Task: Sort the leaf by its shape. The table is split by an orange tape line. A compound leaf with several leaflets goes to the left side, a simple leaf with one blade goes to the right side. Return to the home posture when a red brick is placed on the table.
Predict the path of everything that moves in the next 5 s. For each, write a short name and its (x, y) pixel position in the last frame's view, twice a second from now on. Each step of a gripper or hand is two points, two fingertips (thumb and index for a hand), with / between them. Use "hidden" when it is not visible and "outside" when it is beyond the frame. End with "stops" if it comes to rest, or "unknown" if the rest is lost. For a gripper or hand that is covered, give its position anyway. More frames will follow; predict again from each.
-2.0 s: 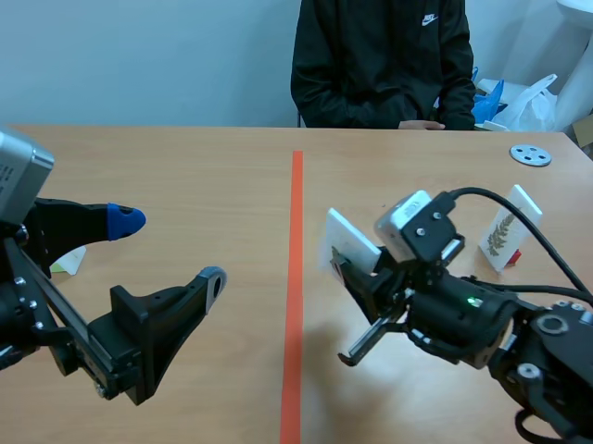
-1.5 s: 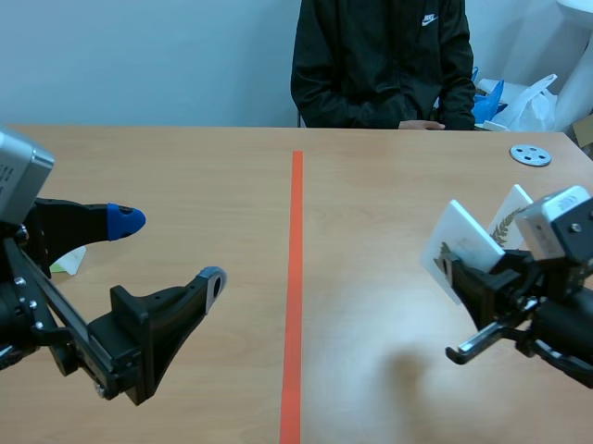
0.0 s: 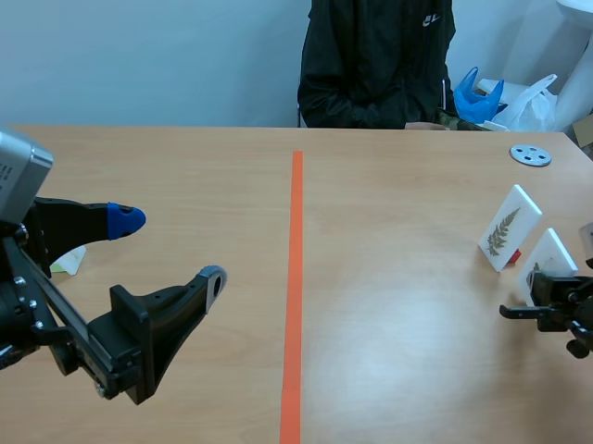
white card with leaflet sprig: (548, 272) (546, 279) (545, 286) stops
white card with ginkgo leaf: hidden hidden (462, 96) (453, 86) (448, 80) (437, 73) (413, 55) (371, 148) (329, 241) (296, 315) (296, 315)
hand on the left: (444, 128)/(439, 132) (443, 118)/(444, 124) (443, 107)/(449, 115) (434, 92)/(445, 98) (429, 86)/(442, 92) (416, 79)/(433, 86) (389, 63)/(410, 71) (366, 135)/(356, 146) (343, 206)/(302, 221) (346, 230)/(295, 246) (435, 102)/(440, 115)
hand on the right: outside outside (476, 89)/(482, 95) (468, 81)/(468, 89) (474, 102)/(478, 108) (484, 128)/(494, 132) (484, 130)/(496, 134) (484, 130)/(496, 134) (484, 130)/(497, 134) (481, 130)/(494, 134) (468, 130)/(478, 133)
robot's left gripper: (137, 220)/(210, 266) (137, 217)/(210, 263) (137, 216)/(210, 261) (137, 216)/(210, 261) (137, 216)/(210, 261) (137, 216)/(210, 261) (137, 216)/(210, 261) (137, 216)/(210, 261) (137, 216)/(210, 261) (137, 216)/(210, 261) (151, 227)/(220, 284)
robot's right gripper: (533, 277)/(537, 277) (535, 280)/(540, 280) (521, 278)/(555, 278) (530, 229)/outside (518, 215)/outside (455, 237)/(536, 200) (417, 262)/(492, 215) (417, 258)/(493, 212) (418, 257)/(494, 212) stops

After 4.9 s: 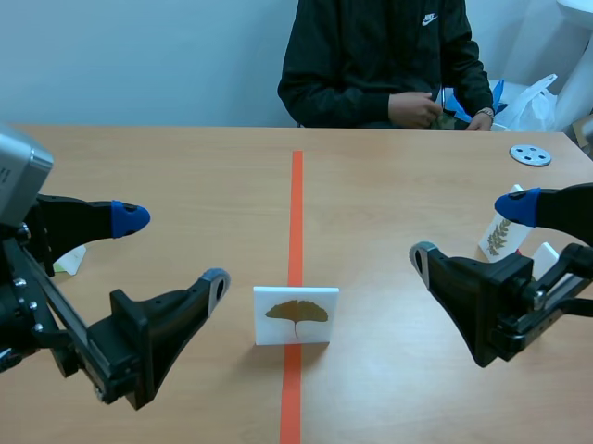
white card with ginkgo leaf: (296, 315) (296, 315) (296, 315) (296, 315) (296, 315) (296, 315) (296, 315) (284, 300) (193, 259) (99, 262) (43, 274)
hand on the left: (432, 95)/(441, 111) (447, 129)/(437, 132) stops
robot's left gripper: (142, 219)/(214, 269) (137, 245)/(196, 292) (191, 246)/(244, 292) (225, 280)/(271, 337) (254, 282)/(298, 340) (274, 303)/(302, 344) (288, 312)/(292, 317) (280, 298)/(280, 299) (187, 254)/(188, 255) (89, 246)/(90, 246) (36, 284)/(37, 284)

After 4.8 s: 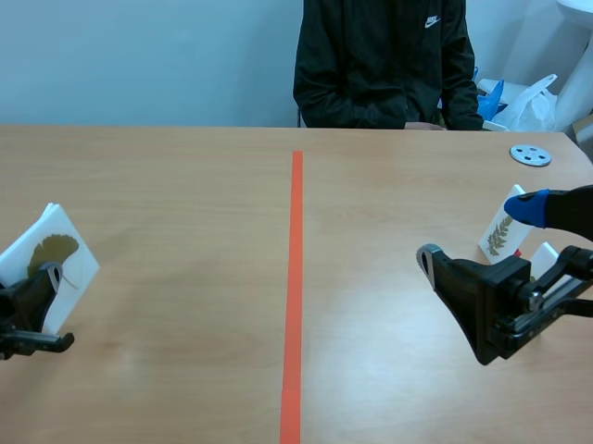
white card with ginkgo leaf: (45, 271) (40, 277) (35, 284) (34, 288) stops
hand on the left: (443, 129)/(435, 132) (443, 129)/(435, 132) (443, 129)/(435, 132) (443, 129)/(435, 132) (443, 129)/(435, 132) (443, 128)/(435, 132) (445, 128)/(437, 132) (446, 128)/(439, 132) (446, 118)/(444, 124) (444, 92)/(458, 103) (425, 88)/(438, 92)
hand on the right: outside outside outside outside outside (510, 113)/(509, 120) (479, 116)/(483, 121) (458, 117)/(467, 121) (462, 99)/(470, 106) (473, 59)/(473, 70) (460, 64)/(466, 78)
robot's left gripper: (44, 269)/(45, 269) (44, 274)/(44, 274) (32, 283)/(32, 283) (32, 284)/(33, 284) (33, 287)/(39, 286) outside/(40, 252) outside/(74, 185) (85, 188)/(169, 229) (88, 199)/(170, 241) (112, 212)/(190, 259) (110, 239)/(185, 285)

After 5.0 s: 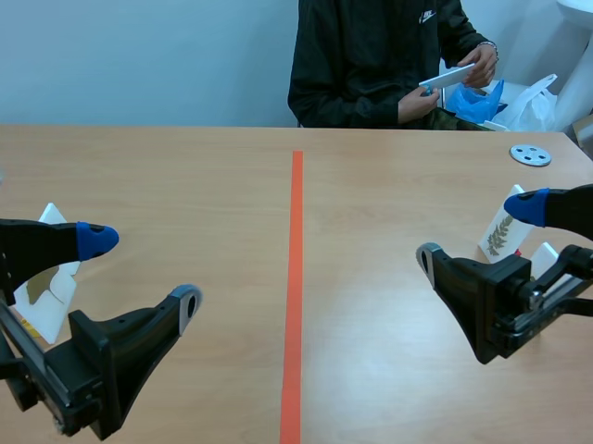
white card with narrow leaf: (447, 77) (354, 163) (294, 242) (296, 280) stops
hand on the left: (425, 88)/(438, 92) (360, 173)/(345, 196) (317, 250)/(283, 279) (358, 213)/(331, 236) (433, 102)/(424, 124) (451, 121)/(443, 130) outside outside outside outside outside
hand on the right: (460, 64)/(466, 78) (459, 103)/(473, 110) (459, 130)/(477, 132) (459, 130)/(478, 133) (461, 130)/(478, 133) outside outside outside outside outside outside
robot's left gripper: (110, 239)/(185, 285) (109, 244)/(183, 289) (109, 245)/(183, 290) (109, 245)/(183, 290) (114, 247)/(186, 294) (133, 275)/(201, 323) (189, 261)/(248, 312) (221, 275)/(273, 324) (250, 273)/(300, 322) (264, 273)/(313, 323) (285, 283)/(312, 313)

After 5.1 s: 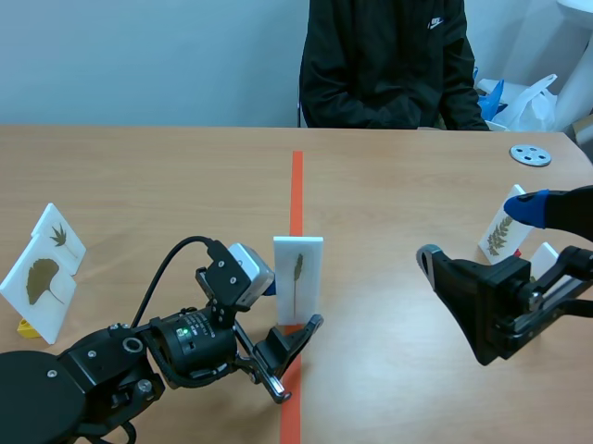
white card with narrow leaf: (298, 280) (302, 283) (274, 263) (230, 247) (116, 279) (64, 304) (29, 325) (20, 332) (18, 329) (14, 326) hidden
white card with triangular fern frond: hidden hidden hidden hidden hidden hidden hidden hidden (461, 108) (461, 83) (450, 68)
hand on the right: outside outside outside outside outside outside (547, 100)/(539, 109) (473, 111)/(477, 117) (458, 108)/(467, 108) (468, 74)/(470, 82) (467, 57)/(463, 70)
robot's left gripper: (286, 284)/(311, 311) (297, 286)/(303, 291) (284, 279)/(285, 280) (239, 259)/(239, 259) (116, 292)/(117, 293) (64, 320)/(65, 320) (24, 323)/(24, 323) (13, 337)/(21, 336) outside/(29, 330) outside outside/(74, 169)

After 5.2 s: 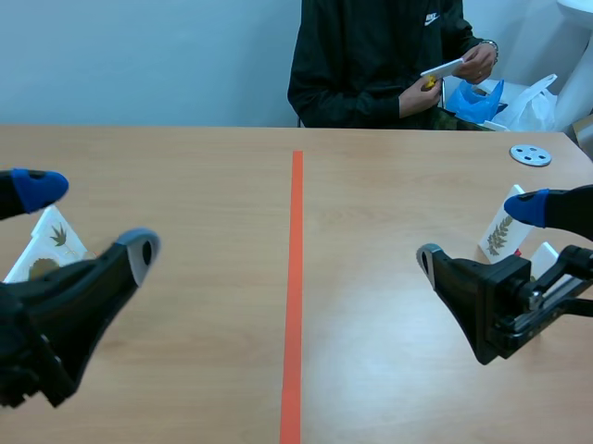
white card with triangular fern frond: (442, 70) (387, 89) (314, 197) (284, 276) (290, 296) (294, 307) (294, 307) (293, 308) (292, 310) (324, 296) (377, 271)
hand on the left: (429, 79)/(440, 84) (380, 103)/(390, 119) (327, 201)/(305, 222) (340, 214)/(308, 233) (398, 138)/(384, 152) (436, 98)/(434, 109) (441, 112)/(444, 122) (443, 117)/(448, 128) stops
hand on the right: (462, 59)/(458, 71) (458, 109)/(469, 115) (457, 130)/(473, 132) (457, 130)/(473, 133) (457, 130)/(473, 134) (458, 130)/(473, 134) outside outside outside outside outside
robot's left gripper: (54, 183)/(136, 228) (128, 231)/(215, 263) (126, 236)/(211, 265) (128, 236)/(210, 268) (135, 239)/(216, 274) stops
robot's right gripper: (425, 258)/(504, 213) (425, 257)/(504, 212) (425, 257)/(504, 212) (425, 257)/(504, 212) (425, 258)/(504, 213) (372, 266)/(440, 226) (313, 307)/(369, 259) (262, 337)/(313, 280) (269, 330)/(293, 301) (280, 317)/(283, 314) (332, 243)/(335, 240)

